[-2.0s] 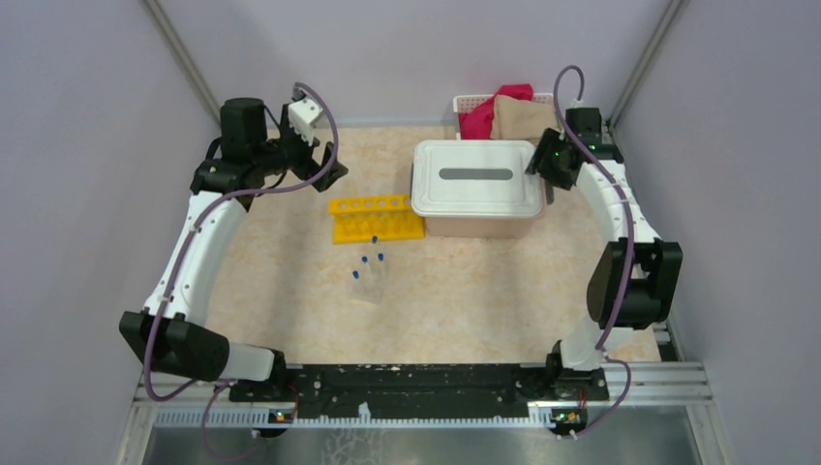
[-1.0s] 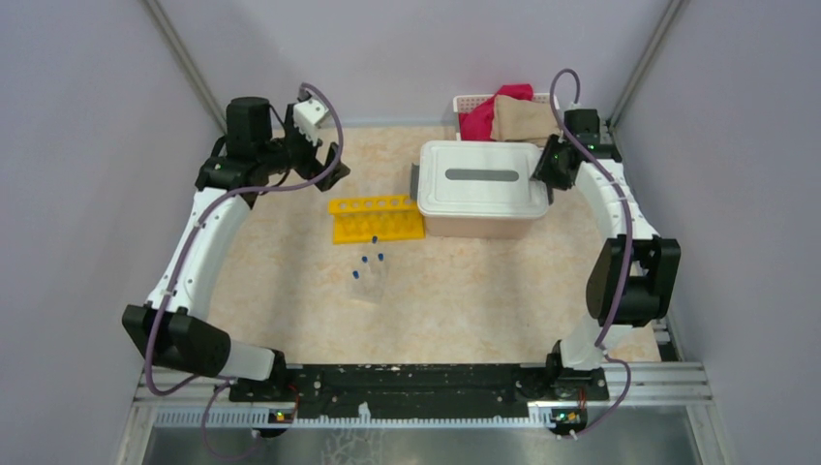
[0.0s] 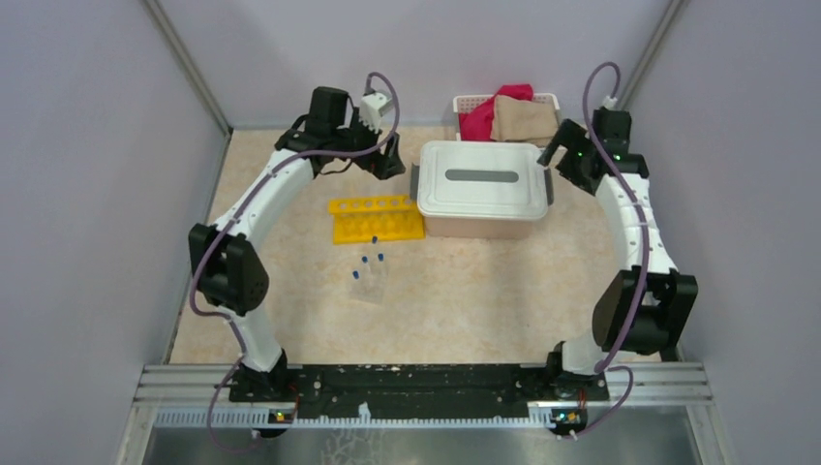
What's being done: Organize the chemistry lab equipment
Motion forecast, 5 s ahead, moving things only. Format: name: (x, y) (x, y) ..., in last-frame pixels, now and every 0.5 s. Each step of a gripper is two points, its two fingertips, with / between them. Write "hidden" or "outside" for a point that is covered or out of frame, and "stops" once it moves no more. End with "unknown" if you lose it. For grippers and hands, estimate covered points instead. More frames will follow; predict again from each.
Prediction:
robot's left gripper: (381, 152)/(404, 168) (402, 165)/(427, 171) (410, 177)/(432, 180) (415, 183)/(435, 186) (419, 182)/(438, 185) (421, 175)/(438, 181) (421, 175)/(435, 181) (419, 172)/(432, 178) (421, 167)/(432, 174) stops
robot's right gripper: (541, 161)/(573, 181) (550, 170)/(578, 193) (547, 171)/(573, 195) (542, 172)/(567, 196) (532, 172)/(554, 195) (530, 173)/(551, 194) (527, 179)/(549, 194) (528, 180)/(549, 192) (526, 178)/(555, 191) (537, 176)/(563, 197) (529, 178)/(543, 202)

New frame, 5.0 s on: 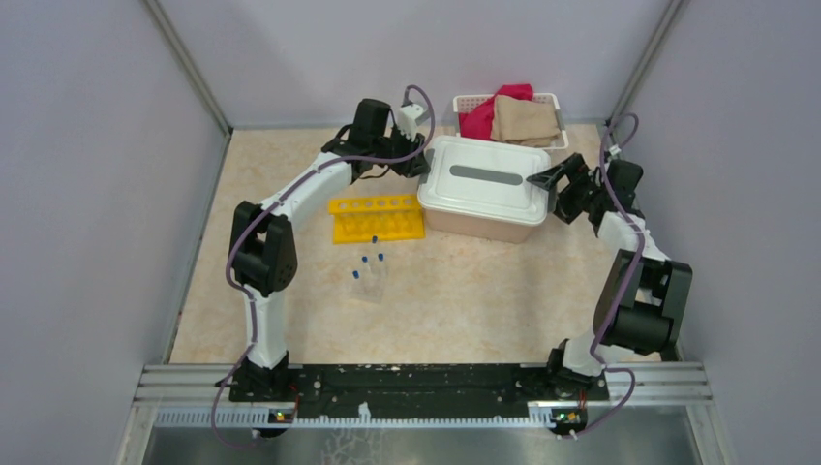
robot's left gripper: (425, 166)/(431, 170) (425, 166)/(431, 170) (424, 165)/(431, 170) (424, 165)/(430, 170) (423, 164)/(432, 173) (408, 133)/(430, 152) (273, 150)/(304, 155) (273, 206)/(301, 208) (289, 226)/(316, 230) (291, 221)/(321, 228) (289, 217)/(321, 223)
robot's right gripper: (530, 179)/(543, 202) (538, 185)/(547, 199) (535, 186)/(548, 196) (534, 186)/(548, 192) (532, 184)/(551, 192) (535, 161)/(570, 178) (571, 192)/(604, 217) (576, 217)/(607, 241) (574, 234)/(604, 258) (550, 226)/(585, 239) (547, 222)/(583, 233)

